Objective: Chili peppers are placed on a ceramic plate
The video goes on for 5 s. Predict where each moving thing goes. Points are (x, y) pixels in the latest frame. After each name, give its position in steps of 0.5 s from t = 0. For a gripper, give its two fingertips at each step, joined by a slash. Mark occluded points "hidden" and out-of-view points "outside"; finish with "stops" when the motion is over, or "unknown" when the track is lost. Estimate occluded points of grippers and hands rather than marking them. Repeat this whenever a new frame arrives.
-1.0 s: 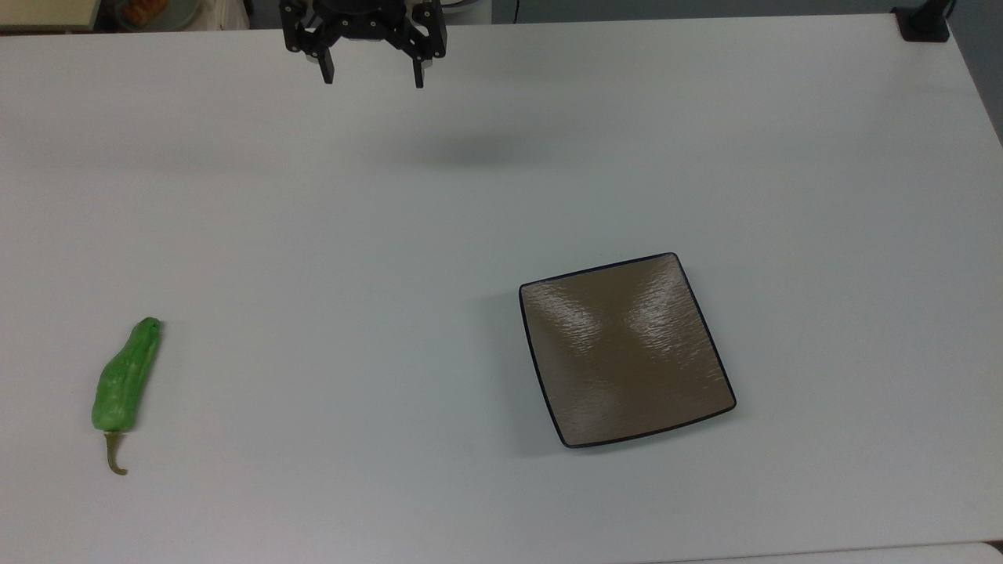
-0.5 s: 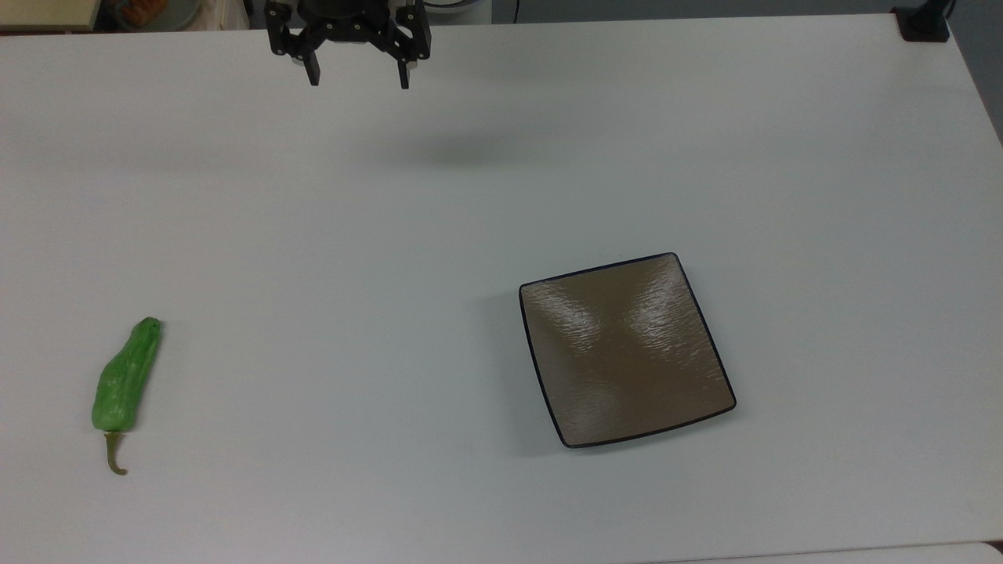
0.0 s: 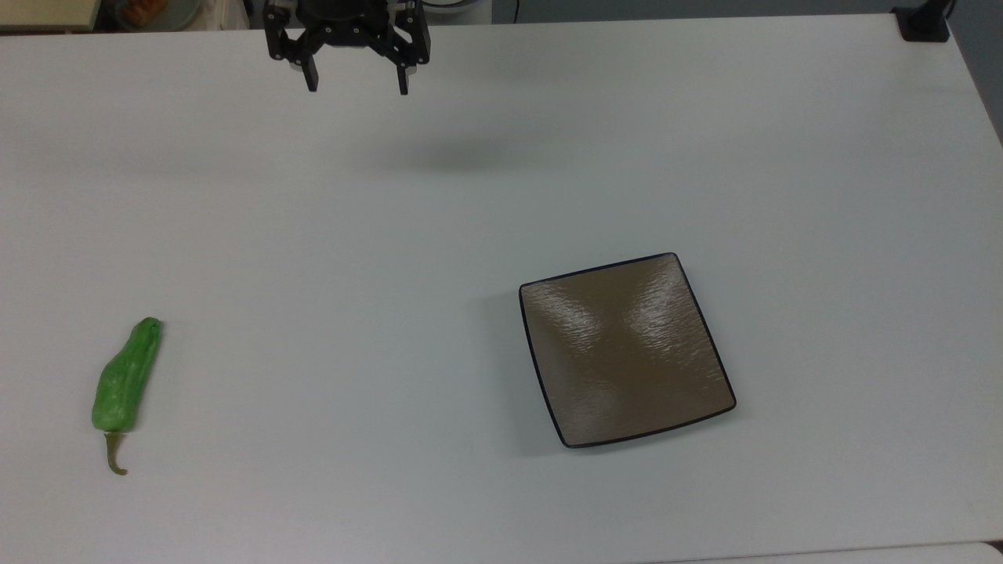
gripper: (314, 85)/(398, 87) (272, 139)/(358, 146) (210, 203)/(296, 215) (142, 275)/(228, 292) (101, 330)/(184, 349) (83, 360)/(163, 379) (75, 367)/(154, 386) (85, 371)/(157, 389) (98, 383)/(135, 392) (98, 386)/(135, 396) (117, 379)/(153, 389)

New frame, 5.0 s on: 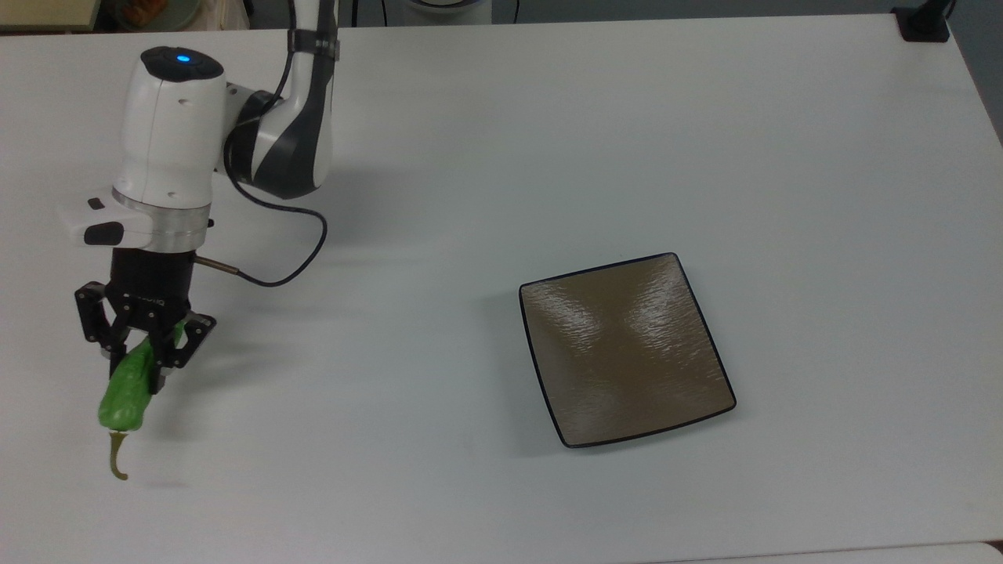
green chili pepper: (135, 379) (260, 354) (430, 353) (556, 346) (603, 356) stops
gripper: (116, 379)/(152, 389) (242, 348)/(277, 355) (415, 347)/(450, 354) (545, 334)/(581, 336) (582, 346)/(620, 347) (561, 342)/(638, 344) (490, 280)/(565, 286) (411, 193)/(488, 200) (378, 109)/(460, 118) (338, 68)/(422, 75) (330, 62)/(414, 66)

